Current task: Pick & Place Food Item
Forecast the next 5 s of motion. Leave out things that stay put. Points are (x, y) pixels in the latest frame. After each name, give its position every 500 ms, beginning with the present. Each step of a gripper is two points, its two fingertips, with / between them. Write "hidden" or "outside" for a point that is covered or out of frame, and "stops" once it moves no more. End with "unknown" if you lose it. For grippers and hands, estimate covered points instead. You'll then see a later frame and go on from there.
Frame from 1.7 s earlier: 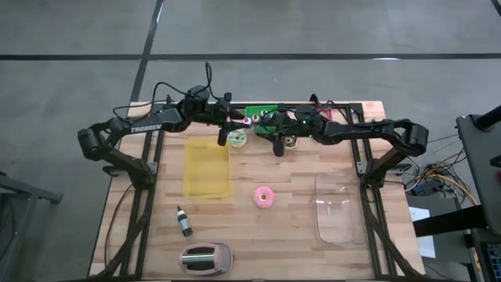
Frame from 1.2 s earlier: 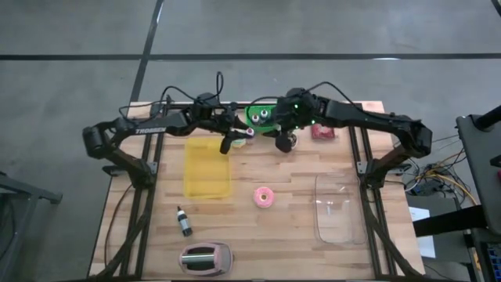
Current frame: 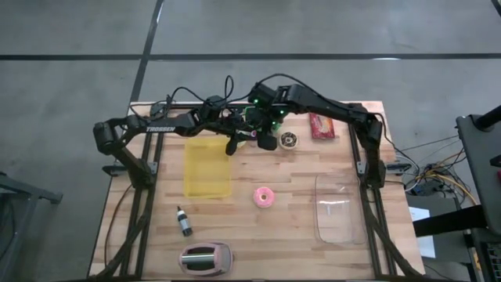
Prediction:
small bottle with pink cap: (254, 136) (254, 136) (254, 136) (254, 136) (254, 137) (251, 143) (247, 150) (243, 157) stops
robot's left gripper: (257, 134)/(256, 139) (257, 133)/(256, 138) (257, 133)/(256, 138) (257, 134)/(256, 139) (257, 134)/(256, 139) (257, 133)/(256, 138) (256, 130)/(254, 142) (245, 133)/(242, 145) (233, 125)/(232, 138) (232, 123)/(231, 137) (231, 120)/(230, 134)
robot's right gripper: (255, 139)/(255, 131) (256, 137)/(256, 130) (256, 135)/(255, 132) (255, 137)/(255, 136) (255, 138)/(255, 137) (255, 138)/(255, 137) (256, 137)/(256, 137) (257, 144)/(257, 143) (255, 155)/(255, 154) (253, 161)/(253, 154) (249, 160)/(251, 150)

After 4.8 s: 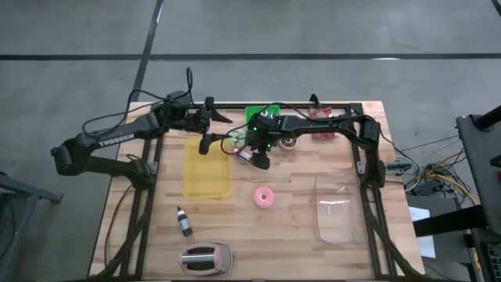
small bottle with pink cap: (244, 155) (245, 155) (245, 155) (245, 155) (246, 158) (248, 141) (255, 127) (255, 123) (254, 118) stops
robot's left gripper: (232, 123)/(231, 136) (218, 111)/(219, 125) (215, 115)/(216, 128) (214, 114)/(215, 128) (214, 112)/(215, 126) (215, 112)/(216, 126) (225, 112)/(224, 126) (242, 109)/(240, 122) (249, 110)/(246, 122) (257, 107)/(254, 120) (257, 106)/(255, 119)
robot's right gripper: (250, 161)/(251, 151) (250, 161)/(251, 152) (247, 163)/(249, 154) (247, 165)/(248, 157) (249, 165)/(250, 160) (254, 151)/(255, 146) (257, 133)/(259, 128) (253, 131)/(254, 125) stops

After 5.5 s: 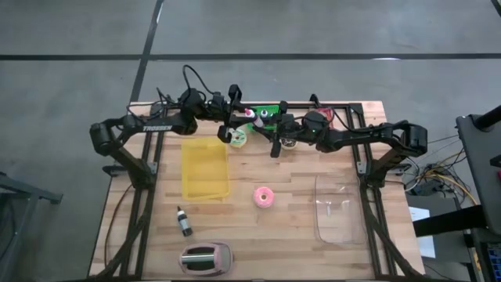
small bottle with pink cap: (254, 118) (254, 118) (255, 117) (254, 109) (258, 105) (261, 103) (264, 102) (265, 103) (231, 101) (238, 110) (263, 115)
robot's left gripper: (256, 112)/(255, 119) (256, 113)/(255, 119) (256, 112)/(255, 118) (257, 104)/(257, 110) (259, 95)/(261, 101) (272, 93)/(274, 97) (268, 89)/(271, 93) (269, 97)/(270, 103) (235, 96)/(237, 102) (242, 104)/(242, 110) (268, 109)/(270, 114)
robot's right gripper: (252, 128)/(254, 122) (252, 128)/(253, 122) (251, 134)/(254, 122) (255, 139)/(258, 127) (269, 138)/(273, 128) (281, 141)/(285, 130) stops

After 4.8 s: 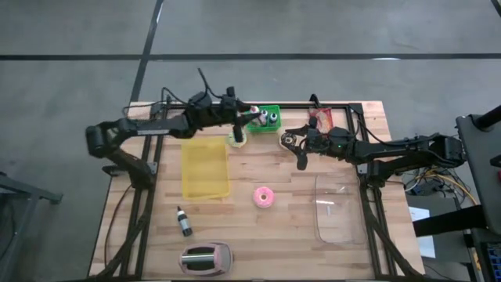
small bottle with pink cap: (258, 114) (271, 115) (268, 110) (268, 110) (268, 111) (268, 112) (267, 109) (264, 104) (264, 100) (263, 98) (263, 96)
robot's left gripper: (260, 109)/(261, 114) (274, 107)/(277, 111) (273, 103)/(276, 106) (270, 108)/(273, 112) (272, 106)/(275, 110) (271, 107)/(274, 111) (270, 101)/(274, 105) (267, 96)/(271, 101) (267, 93)/(270, 98) (266, 89)/(269, 93) (266, 88)/(269, 93)
robot's right gripper: (281, 143)/(285, 131) (281, 143)/(285, 131) (281, 143)/(285, 131) (281, 143)/(285, 131) (281, 142)/(285, 131) (281, 142)/(285, 131) (281, 143)/(285, 131) (282, 127)/(287, 117) (271, 97)/(274, 87) (266, 91)/(268, 82) (264, 94)/(266, 84)

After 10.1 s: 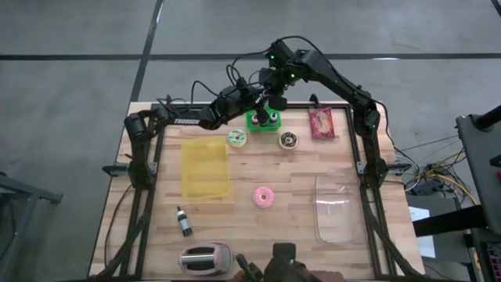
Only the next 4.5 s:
small bottle with pink cap: (262, 95) (262, 95) (262, 95) (262, 95) (263, 95) (263, 95) (265, 96) (268, 98) (271, 99) (272, 103)
robot's left gripper: (268, 88)/(271, 93) (268, 89)/(272, 93) (269, 89)/(272, 93) (269, 89)/(272, 94) (269, 89)/(272, 94) (269, 90)/(272, 94) (268, 89)/(275, 101) (266, 98)/(271, 111) (248, 99)/(254, 112) (233, 101)/(240, 115)
robot's right gripper: (266, 94)/(266, 93) (266, 95)/(266, 94) (266, 96)/(267, 95) (267, 96)/(267, 95) (267, 96)/(267, 95) (267, 96)/(267, 95) (270, 99)/(270, 98) (268, 101)/(268, 101) (269, 100)/(269, 99) (269, 106)/(269, 105)

